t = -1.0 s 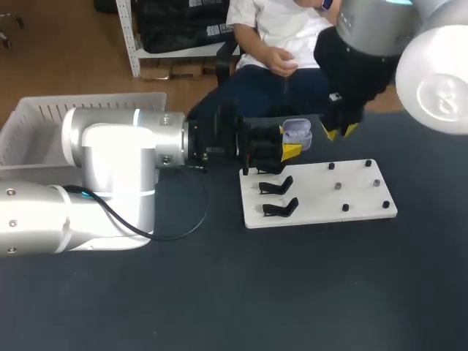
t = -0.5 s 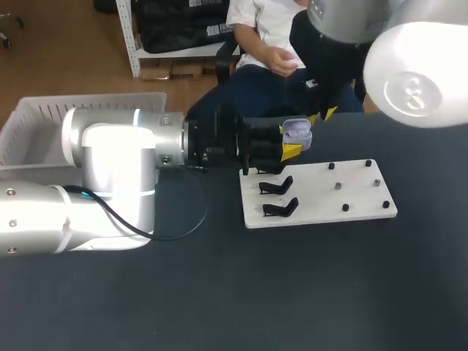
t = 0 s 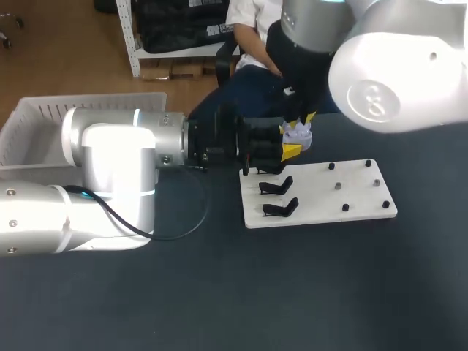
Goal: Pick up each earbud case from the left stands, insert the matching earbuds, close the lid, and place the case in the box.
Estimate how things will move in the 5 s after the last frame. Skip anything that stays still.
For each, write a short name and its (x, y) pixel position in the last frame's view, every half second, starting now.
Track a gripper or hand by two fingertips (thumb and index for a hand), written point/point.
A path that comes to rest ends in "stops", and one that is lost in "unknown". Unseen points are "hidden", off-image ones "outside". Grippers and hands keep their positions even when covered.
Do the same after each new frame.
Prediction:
small earbud: (301, 124) (297, 127) (297, 130) (298, 132) stops
hand on the left: (293, 67)/(294, 77) outside outside (287, 86)/(282, 94) (271, 92)/(266, 103) (256, 98)/(251, 112) (230, 90)/(226, 101) (204, 77)/(195, 86) (229, 100)/(223, 109) (264, 116)/(257, 125) (274, 117)/(266, 127)
hand on the right: outside outside outside outside outside (248, 113)/(242, 118) (236, 94)/(229, 101) (217, 76)/(207, 83) (238, 101)/(233, 109) outside outside
robot's right gripper: (295, 125)/(303, 122) (291, 129)/(298, 126) (291, 132)/(299, 129) (291, 135)/(299, 131) (291, 137)/(299, 134) (290, 137)/(298, 133) (284, 138)/(301, 130) (288, 110)/(307, 104) (296, 113)/(315, 110) (296, 119)/(315, 115) (300, 121)/(321, 118)

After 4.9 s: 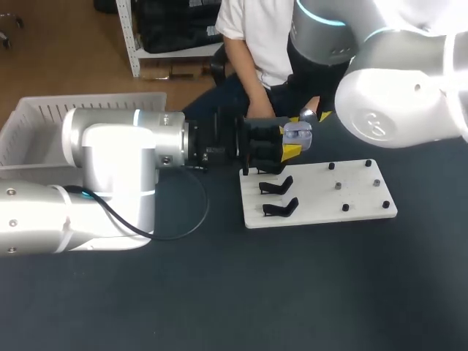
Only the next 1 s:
lavender earbud case: (297, 136) (297, 138) (272, 120)
hand on the left: (274, 117)/(266, 127) (273, 117)/(268, 127) (258, 112)/(254, 124)
robot's left gripper: (298, 138)/(299, 147) (298, 138)/(299, 147) (282, 123)/(284, 132)
robot's right gripper: (299, 121)/(320, 118) (302, 121)/(324, 118) (334, 108)/(380, 110)

